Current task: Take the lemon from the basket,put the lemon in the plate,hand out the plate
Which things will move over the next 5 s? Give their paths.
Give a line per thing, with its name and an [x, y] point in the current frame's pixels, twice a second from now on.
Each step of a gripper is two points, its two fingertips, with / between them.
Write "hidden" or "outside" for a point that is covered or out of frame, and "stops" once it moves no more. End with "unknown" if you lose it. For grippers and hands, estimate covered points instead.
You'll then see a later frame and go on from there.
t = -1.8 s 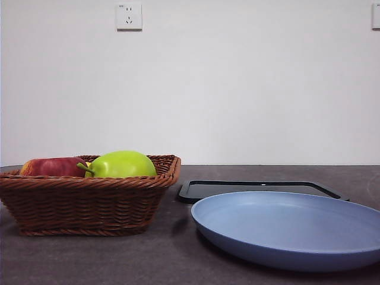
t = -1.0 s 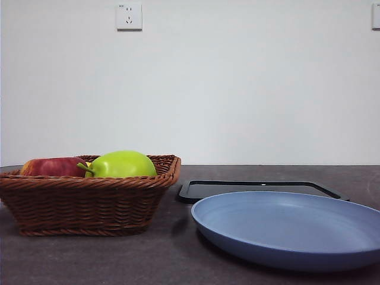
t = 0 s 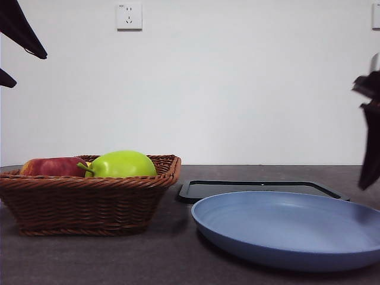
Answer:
blue plate: [294, 230] [292, 230] [298, 202] [300, 116] [301, 115] [298, 122] [281, 147] [283, 151] [290, 168] [266, 159] [258, 178]
yellow lemon: [88, 178] [88, 178] [88, 178] [88, 178] [88, 178] [108, 148] [211, 42] [264, 112] [280, 146] [259, 143] [253, 168]
left gripper: [15, 85]/[46, 58] [15, 85]/[46, 58] [29, 88]/[63, 54] [61, 155]/[103, 140] [68, 166]/[106, 157] [92, 147]/[128, 140] [193, 45]/[234, 29] [241, 110]/[292, 101] [226, 81]/[278, 57] outside outside
right gripper: [362, 189]/[379, 199] [364, 225]/[379, 236] [376, 192]/[379, 202] outside outside outside [353, 151]/[363, 160] [357, 154]/[367, 163] [366, 167]/[376, 176] [328, 156]/[334, 160] [305, 176]/[311, 178]

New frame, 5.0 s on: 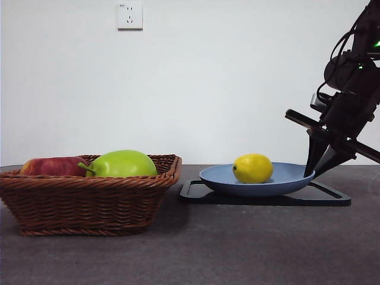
right gripper: [305, 177]/[310, 179] [297, 174]/[318, 183] [296, 72]/[325, 69] [294, 10]/[330, 0] outside outside outside outside outside outside outside

